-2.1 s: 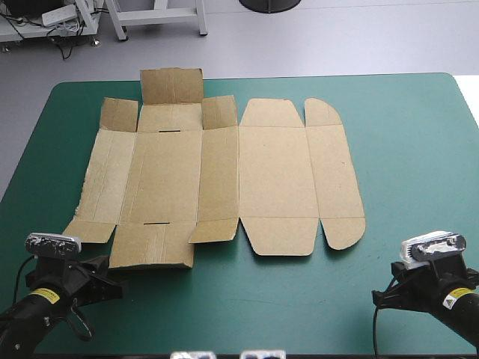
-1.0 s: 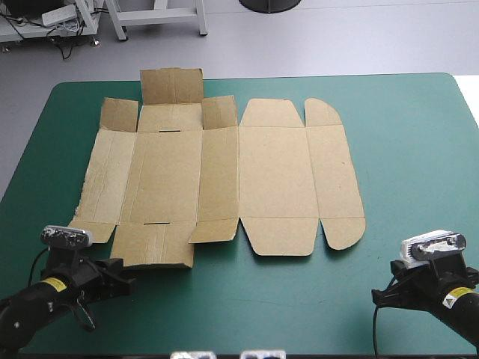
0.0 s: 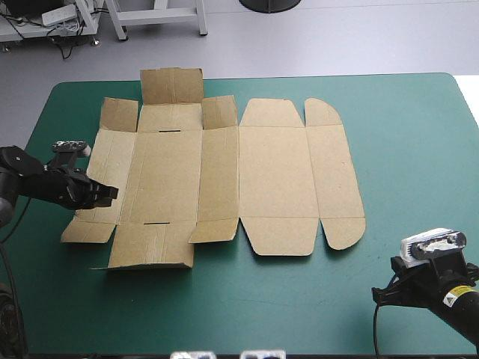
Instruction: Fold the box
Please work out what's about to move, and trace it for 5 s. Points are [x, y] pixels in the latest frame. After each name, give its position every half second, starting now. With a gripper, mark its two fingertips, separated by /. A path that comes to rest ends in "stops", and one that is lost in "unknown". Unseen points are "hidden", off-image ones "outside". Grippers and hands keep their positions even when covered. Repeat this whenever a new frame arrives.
brown cardboard box: [217, 171] [217, 171] [217, 171] [217, 171] [219, 171] [227, 169] [234, 167] [239, 166] [233, 157] [233, 127] [224, 202]
left gripper: [112, 194]/[112, 200] [92, 193]/[90, 203] [92, 195]/[90, 205] [92, 197]/[90, 206] [97, 198]/[95, 207] [114, 195]/[112, 203] [132, 192]/[129, 199] [138, 194]/[136, 198] [131, 171]/[130, 175] [130, 110]/[127, 115] [162, 115]/[161, 119]
right gripper: [391, 263]/[394, 259] [391, 262]/[394, 257] [390, 262]/[392, 258] [389, 262]/[391, 258] [388, 262]/[390, 258] [388, 262]/[390, 258] [388, 262]/[390, 257] [388, 262]/[390, 257] [387, 262]/[389, 257] [377, 253]/[379, 248] [390, 209]/[394, 202]

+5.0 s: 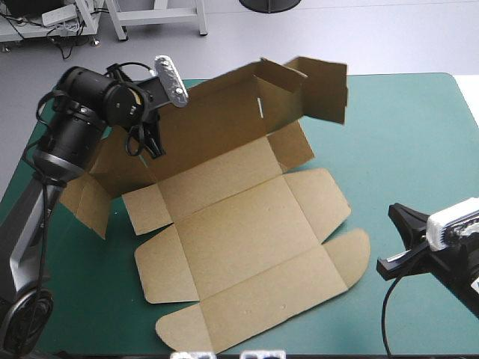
brown cardboard box: [223, 201] [237, 220] [238, 236] [227, 232] [229, 228] [232, 230] [229, 237] [225, 239] [221, 243] [217, 243] [212, 241]
left gripper: [162, 114]/[160, 118] [179, 132]/[178, 131] [191, 142]/[190, 137] [189, 135]/[189, 130] [190, 125]/[190, 120] [185, 135]/[185, 129] [184, 150]/[184, 145] [183, 149]/[183, 144] [185, 150]/[185, 145] [183, 145]/[183, 139] [177, 140]/[177, 134]
right gripper: [389, 211]/[394, 204] [402, 164]/[406, 157] [408, 120]/[412, 113] [383, 111]/[386, 105] [353, 98]/[355, 93] [331, 119]/[333, 115] [329, 131]/[330, 127] [323, 145]/[324, 141] [324, 156]/[325, 151] [320, 156]/[322, 151] [314, 159]/[315, 155]

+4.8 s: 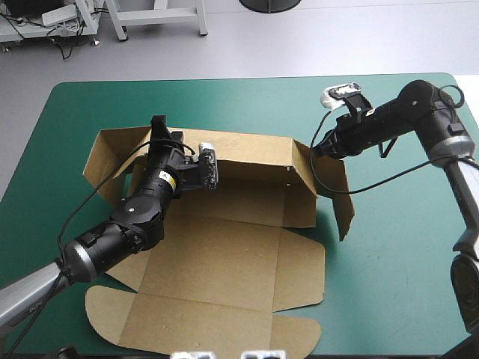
brown cardboard box: [213, 242] [210, 239] [208, 239] [209, 241] [209, 242] [213, 244] [215, 246] [215, 247] [214, 247] [215, 249] [233, 252]
left gripper: [179, 140]/[179, 135] [175, 139]/[175, 134] [174, 140]/[174, 135] [179, 144]/[179, 138] [180, 144]/[180, 139] [185, 147]/[185, 142] [189, 148]/[189, 143] [189, 149]/[189, 144] [188, 149]/[188, 144] [195, 155]/[195, 145] [206, 174]/[208, 144]
right gripper: [317, 156]/[318, 151] [310, 165]/[311, 160] [306, 172]/[306, 167] [302, 189]/[303, 183] [295, 201]/[302, 188] [286, 210]/[305, 181] [277, 208]/[302, 174] [270, 196]/[295, 169] [282, 183]/[293, 172] [287, 180]/[293, 174] [290, 174]/[295, 168]

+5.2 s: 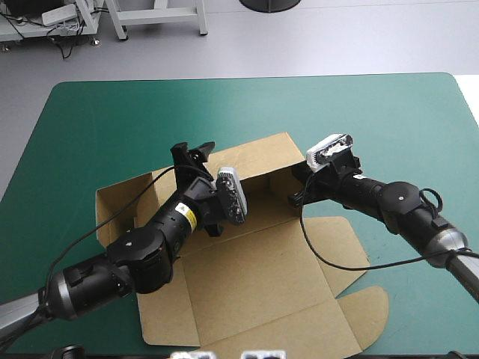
brown cardboard box: [242, 253] [244, 251] [250, 249] [265, 254] [277, 249] [283, 236] [283, 227] [278, 226] [278, 213] [280, 181] [282, 150]
left gripper: [210, 183]/[213, 143] [202, 193]/[192, 157] [137, 165]/[139, 139] [86, 153]/[90, 129] [75, 156]/[76, 130] [79, 159]/[81, 134] [83, 164]/[85, 139] [85, 168]/[87, 144] [95, 161]/[96, 140] [119, 147]/[119, 134] [143, 132]/[142, 127]
right gripper: [291, 171]/[296, 165] [295, 170]/[300, 164] [309, 174]/[314, 168] [323, 175]/[328, 170] [326, 164]/[332, 160] [317, 147]/[322, 144] [310, 134]/[317, 133] [302, 144]/[313, 140] [303, 141]/[315, 135] [327, 100]/[337, 97] [351, 61]/[359, 60]

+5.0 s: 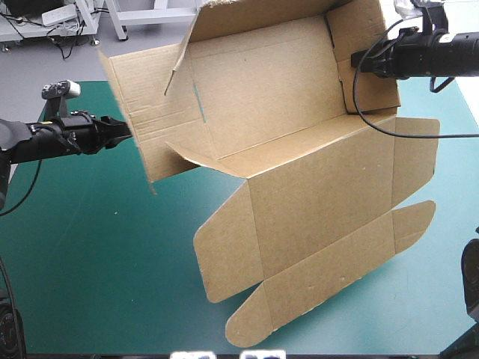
brown cardboard box: [282, 150] [289, 160] [279, 152] [274, 156] [263, 158] [252, 165] [244, 174] [241, 196] [241, 224] [241, 241] [242, 250]
left gripper: [142, 132]/[141, 127] [166, 120]/[165, 115] [182, 118]/[181, 113] [182, 117]/[181, 110] [180, 120]/[179, 112] [182, 125]/[186, 114] [175, 123]/[182, 114] [171, 137]/[179, 132] [170, 159]/[179, 156] [170, 175]/[180, 175] [171, 186]/[182, 187]
right gripper: [351, 60]/[358, 60] [351, 78]/[358, 77] [337, 77]/[344, 76] [316, 82]/[323, 81] [300, 84]/[308, 83] [287, 90]/[294, 88] [281, 97]/[289, 96] [282, 120]/[290, 118] [285, 148]/[293, 146] [285, 167]/[293, 165] [283, 179]/[292, 178]

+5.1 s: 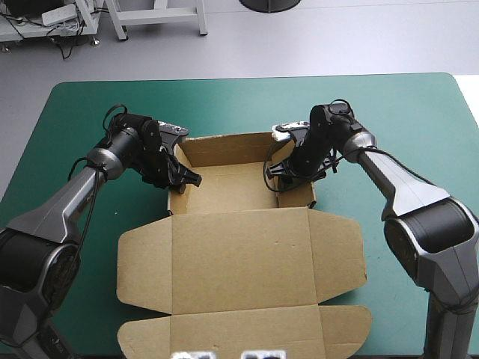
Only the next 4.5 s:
brown cardboard box: [242, 253] [242, 253] [242, 254] [242, 254] [242, 254] [244, 254] [257, 257] [296, 246] [359, 221] [416, 196]
left gripper: [171, 189]/[183, 191] [152, 172]/[164, 163] [132, 155]/[145, 135] [71, 176]/[86, 153] [40, 212]/[55, 189] [29, 248]/[41, 227] [27, 248]/[39, 226] [23, 248]/[35, 226] [19, 247]/[31, 225] [16, 246]/[28, 225]
right gripper: [282, 182]/[291, 181] [292, 166]/[291, 154] [302, 150]/[292, 127] [317, 141]/[307, 116] [308, 147]/[309, 129] [287, 160]/[304, 152] [287, 170]/[298, 165] [326, 166]/[334, 163] [403, 149]/[411, 147] [468, 133]/[478, 133]

